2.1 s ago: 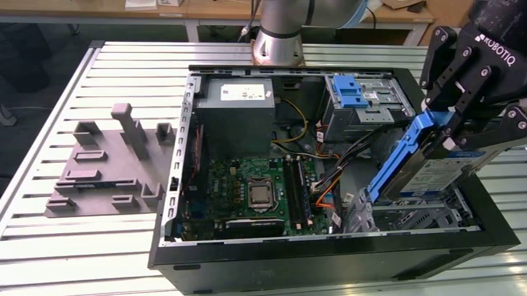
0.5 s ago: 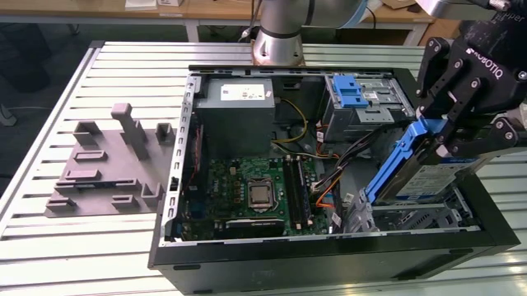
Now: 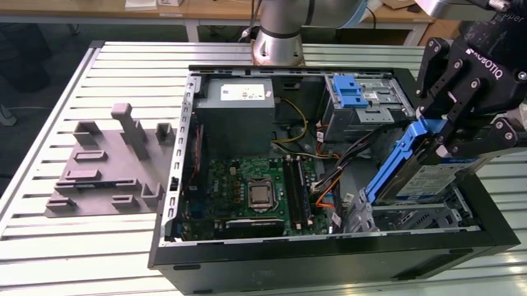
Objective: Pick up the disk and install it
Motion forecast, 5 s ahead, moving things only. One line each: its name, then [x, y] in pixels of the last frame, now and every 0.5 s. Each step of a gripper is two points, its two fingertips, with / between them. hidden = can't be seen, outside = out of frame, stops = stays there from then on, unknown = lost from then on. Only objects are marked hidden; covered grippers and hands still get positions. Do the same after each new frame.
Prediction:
hard disk in blue caddy: [430, 167] [412, 189] [394, 210] stops
black robot gripper: [422, 161]/[417, 148] [424, 162]/[413, 142] [422, 166]/[408, 139] [417, 169]/[404, 146] [412, 170]/[403, 152] [407, 171]/[401, 159] [403, 173]/[399, 165] [399, 177]/[395, 169] [395, 180]/[392, 172] [393, 183]/[391, 175] [393, 184]/[390, 176]

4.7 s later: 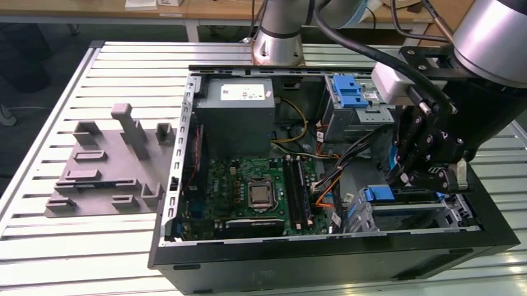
black robot gripper: [393, 184]/[390, 176] [393, 184]/[390, 176] [393, 184]/[390, 176] [397, 184]/[394, 176] [400, 184]/[396, 176] [402, 184]/[399, 176] [409, 183]/[406, 175] [416, 182]/[413, 174] [419, 179]/[416, 170] [419, 173]/[416, 165] [419, 169]/[416, 161]

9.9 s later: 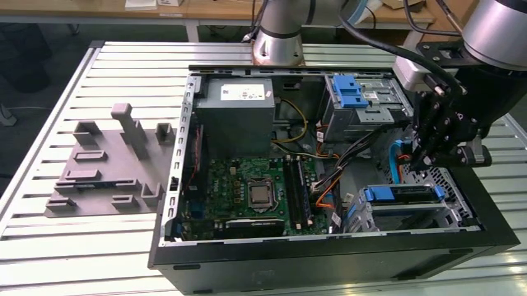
power connector with red wires: [415, 164] [418, 170] [420, 175] [419, 177] [419, 180] [418, 182] stops
black robot gripper: [416, 168]/[413, 160] [419, 174]/[416, 167] [421, 178]/[418, 172] [420, 180]/[418, 174] [420, 182]/[417, 176] [419, 184]/[417, 178] stops

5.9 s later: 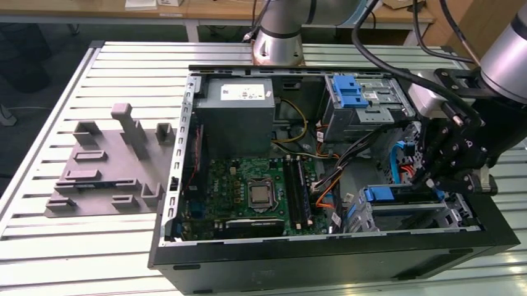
black robot gripper: [418, 188]/[416, 182] [418, 189]/[415, 182] [418, 189]/[416, 183] [419, 190]/[417, 183] [420, 188]/[418, 181] [422, 185]/[419, 178] [423, 183]/[420, 175] [423, 182]/[420, 174] stops

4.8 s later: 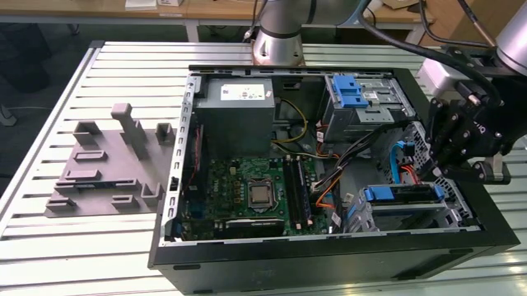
black robot gripper: [424, 179]/[421, 171] [422, 177]/[419, 169] [420, 175]/[416, 167] [418, 173]/[414, 165] [417, 172]/[414, 164] [418, 171]/[415, 163] [419, 171]/[416, 162] [419, 170]/[415, 162] [416, 170]/[413, 162] [414, 169]/[411, 161] [414, 162]/[410, 153]

